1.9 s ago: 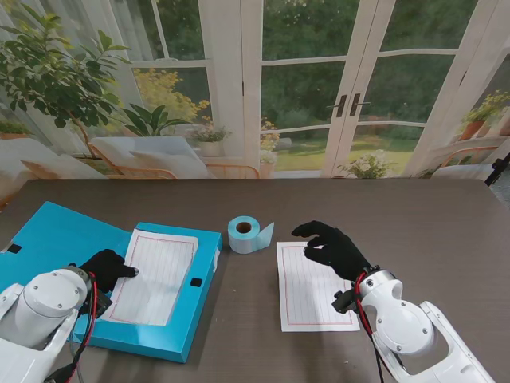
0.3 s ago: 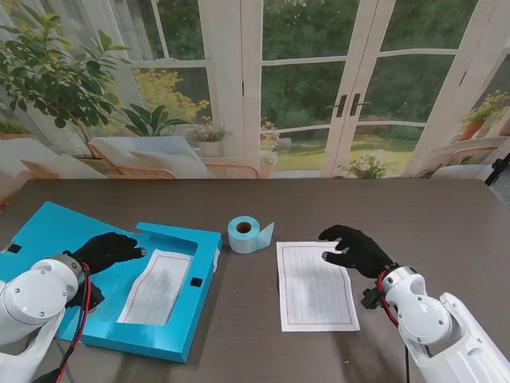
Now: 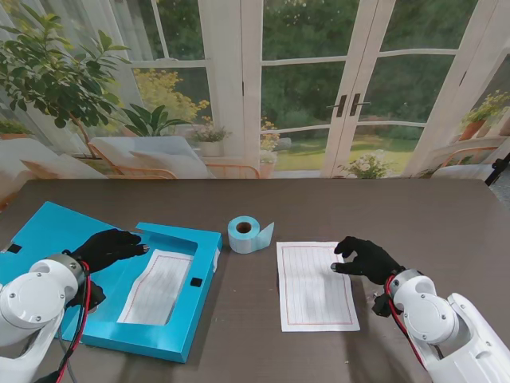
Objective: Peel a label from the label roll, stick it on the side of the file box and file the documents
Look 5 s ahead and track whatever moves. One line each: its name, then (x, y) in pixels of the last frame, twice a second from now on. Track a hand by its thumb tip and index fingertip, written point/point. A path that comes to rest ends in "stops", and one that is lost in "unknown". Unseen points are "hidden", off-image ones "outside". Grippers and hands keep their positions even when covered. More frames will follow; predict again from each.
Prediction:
red-lined white paper sheet: (315, 286) (315, 286) (313, 286) (313, 286) (304, 287) (295, 285) (287, 284) (278, 285) (271, 286) (268, 288) (255, 291)
left black-gloved robot hand: (147, 248)/(139, 239) (147, 249)/(141, 240) (146, 251)/(141, 243) (147, 252)/(142, 244) (147, 253)/(142, 245) (147, 255)/(142, 248) (148, 255)/(143, 250) (149, 256)/(143, 250) stops
right black-gloved robot hand: (332, 266)/(335, 252) (332, 268)/(333, 261) (331, 267)/(328, 259) (332, 267)/(329, 259) (328, 263)/(320, 258) (324, 259)/(318, 250) (316, 252)/(311, 245) (309, 255)/(304, 246) (302, 262)/(296, 251) (296, 278)/(293, 271) (287, 279)/(285, 274)

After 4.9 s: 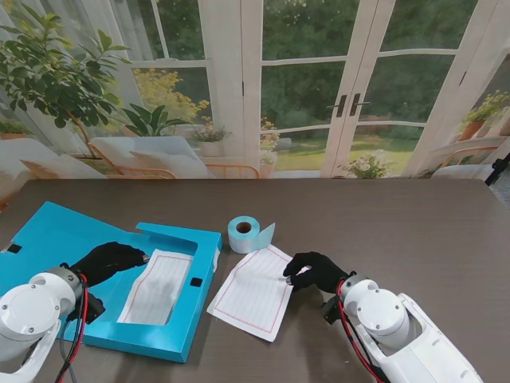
red-lined white paper sheet: (256, 291) (252, 292) (252, 294) (253, 294) (253, 294) (253, 294) (253, 294) (253, 294) (251, 292) (248, 285) (241, 270)
left black-gloved robot hand: (148, 259)/(143, 254) (148, 259)/(143, 254) (147, 261)/(142, 256) (147, 262)/(143, 257) (148, 262)/(143, 258) (148, 263)/(143, 259) (147, 263)/(143, 259) (145, 260)/(140, 256) (144, 259)/(138, 255) (145, 256)/(140, 252) (148, 249)/(143, 245)
right black-gloved robot hand: (288, 280)/(284, 274) (286, 276)/(285, 272) (291, 287)/(285, 279) (292, 290)/(281, 271) (284, 302)/(269, 271) (284, 306)/(266, 277) (288, 306)/(271, 276) (282, 304)/(264, 278) (278, 295)/(266, 278) (277, 277)/(269, 266) (275, 254)/(268, 245)

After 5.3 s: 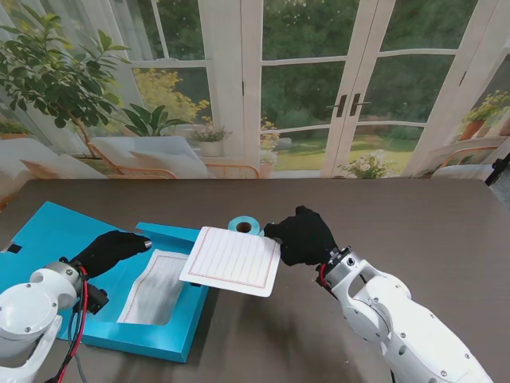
red-lined white paper sheet: (234, 258) (208, 263) (180, 269) (196, 251) (212, 236) (222, 238) (217, 241) (214, 234) (196, 233) (159, 244) (143, 264)
left black-gloved robot hand: (151, 243)/(146, 239) (145, 234)/(140, 230) (139, 223)/(135, 219) (154, 217)/(156, 222) (169, 210)/(177, 224) (183, 201)/(192, 218) (196, 203)/(197, 218) (199, 208)/(192, 214) (183, 210)/(174, 212) (149, 221)/(140, 220) (137, 241)/(128, 239)
right black-gloved robot hand: (273, 242)/(265, 231) (242, 241)/(234, 231) (210, 241)/(201, 231) (229, 227)/(221, 216) (248, 215)/(240, 204) (257, 216)/(249, 206) (249, 226)/(241, 216) (254, 229)/(245, 214) (271, 228)/(262, 204) (286, 228)/(278, 208) (293, 235)/(286, 218)

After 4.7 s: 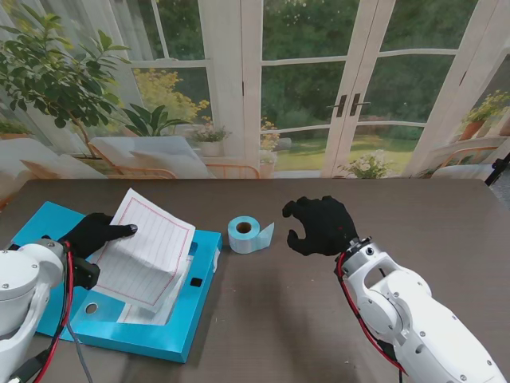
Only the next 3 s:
red-lined white paper sheet: (144, 251) (143, 276) (147, 279) (149, 281) (150, 284) (151, 287) (151, 288)
left black-gloved robot hand: (135, 228)/(127, 227) (138, 252)/(128, 249) (151, 255)/(142, 253) (154, 255)/(146, 252) (150, 250)/(140, 243) (163, 234)/(156, 220) (204, 231)/(201, 206)
right black-gloved robot hand: (291, 232)/(284, 214) (296, 237)/(288, 221) (297, 240)/(291, 224) (298, 244)/(291, 228) (299, 248)/(292, 232) (301, 242)/(292, 227) (312, 237)/(301, 219)

